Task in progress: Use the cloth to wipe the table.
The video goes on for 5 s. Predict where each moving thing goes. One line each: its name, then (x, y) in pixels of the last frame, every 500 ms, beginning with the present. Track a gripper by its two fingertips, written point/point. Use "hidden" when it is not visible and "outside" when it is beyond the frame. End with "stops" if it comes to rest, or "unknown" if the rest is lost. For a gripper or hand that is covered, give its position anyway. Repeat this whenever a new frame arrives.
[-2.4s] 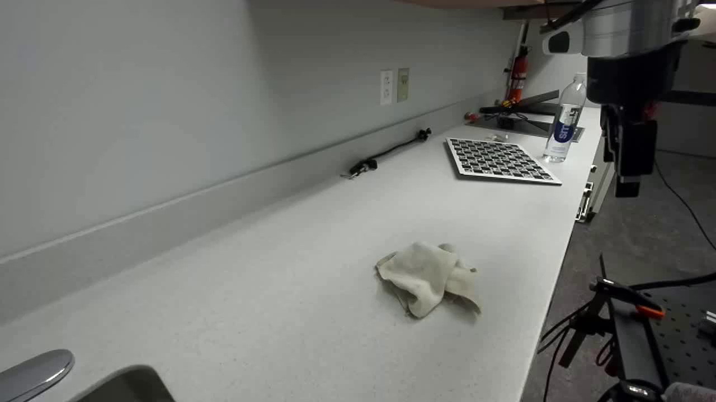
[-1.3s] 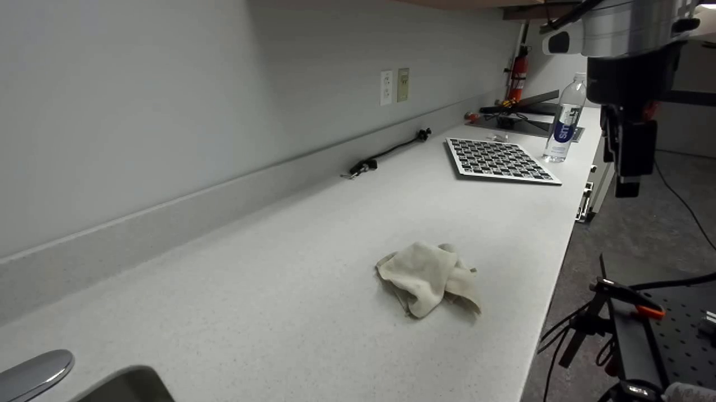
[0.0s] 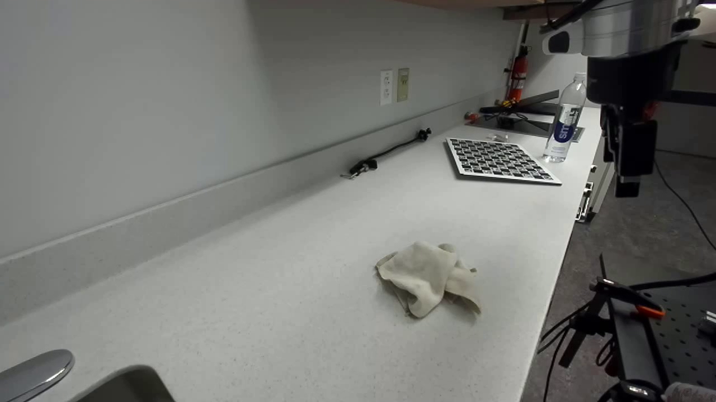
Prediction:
off-white cloth: (428, 278) (428, 278) (428, 278) (428, 278) (428, 278) (428, 278) (428, 278) (428, 278) (428, 279) (420, 281) (393, 275)
gripper: (613, 159)/(625, 192) (612, 161)/(626, 194) (559, 172)/(570, 205) (518, 183)/(522, 214) (516, 185)/(519, 217) (474, 198)/(471, 229) (456, 229)/(450, 261) (449, 245)/(437, 274) (443, 256)/(424, 281) (430, 270)/(414, 288) (403, 270)/(400, 274)

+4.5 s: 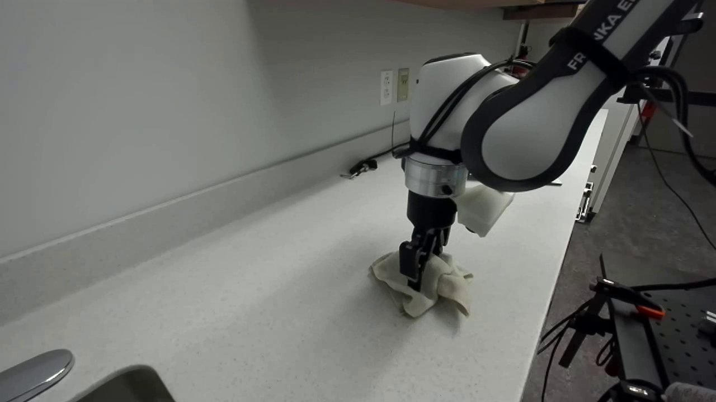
off-white cloth: (422, 281) (395, 276) (351, 243) (318, 220) (304, 229) (313, 264) (321, 281) (381, 316) (420, 332) (407, 298) (339, 234)
gripper: (431, 269)/(414, 289) (406, 271)/(402, 276) (356, 227)/(353, 230) (327, 203)/(323, 206) (313, 218)/(309, 220) (317, 256)/(313, 258) (326, 274)/(322, 276) (380, 311)/(377, 314) (436, 329)/(433, 333) (419, 286)/(416, 290) (345, 212)/(341, 215)

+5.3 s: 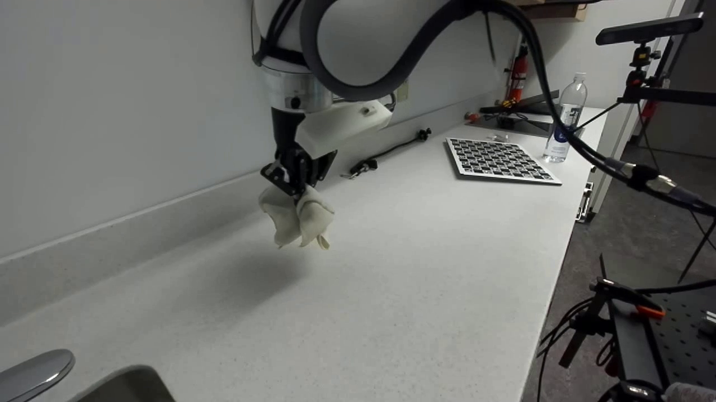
off-white cloth: (296, 214) (283, 250) (288, 268) (293, 288) (333, 320) (395, 339) (415, 323) (379, 272) (315, 220) (291, 227) (295, 255)
gripper: (305, 203)/(301, 205) (288, 235)/(284, 237) (297, 260)/(293, 262) (302, 279)/(298, 282) (343, 311)/(340, 315) (405, 329)/(402, 333) (436, 322)/(434, 326) (390, 253)/(388, 256) (320, 205)/(317, 207) (297, 219)/(293, 221) (304, 248)/(300, 250)

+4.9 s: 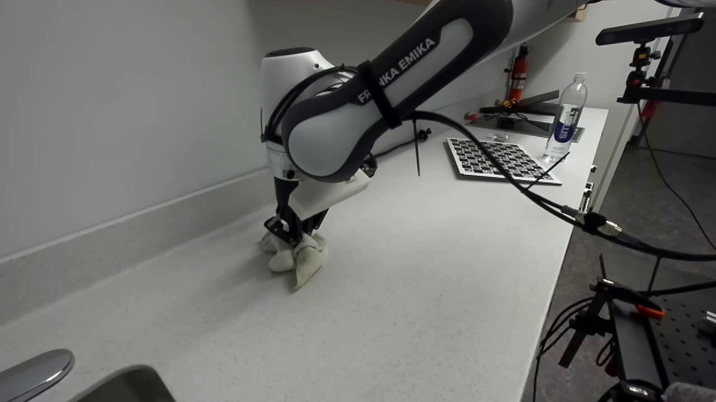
off-white cloth: (294, 254) (300, 260) (338, 291) (405, 315) (432, 311) (353, 238) (300, 220) (297, 246) (295, 272) (335, 287) (378, 303)
gripper: (304, 248)/(300, 250) (310, 254)/(306, 256) (347, 284)/(343, 286) (423, 309)/(420, 313) (447, 307)/(445, 311) (356, 214)/(352, 217) (304, 211)/(300, 213) (287, 250)/(283, 251) (307, 266)/(302, 268) (347, 282)/(343, 284) (389, 297)/(385, 300)

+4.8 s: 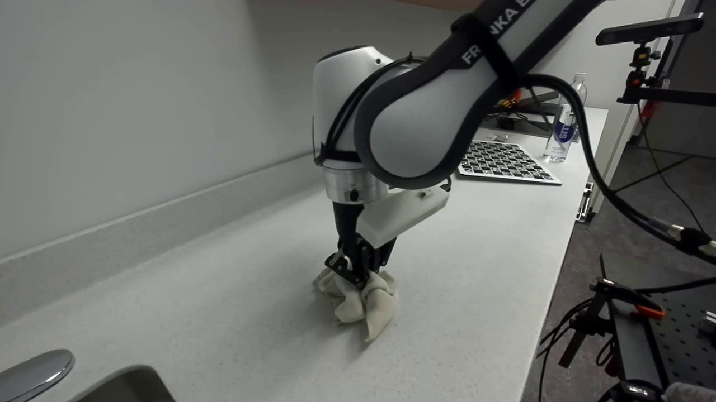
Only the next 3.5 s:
off-white cloth: (358, 296) (408, 312) (460, 315) (456, 281) (446, 261) (431, 285) stops
gripper: (370, 291)/(366, 293) (419, 307)/(415, 310) (470, 313)/(466, 315) (474, 265)/(470, 267) (453, 249)/(450, 251) (460, 225)/(443, 241) (488, 198)/(467, 226) (508, 184)/(491, 212)

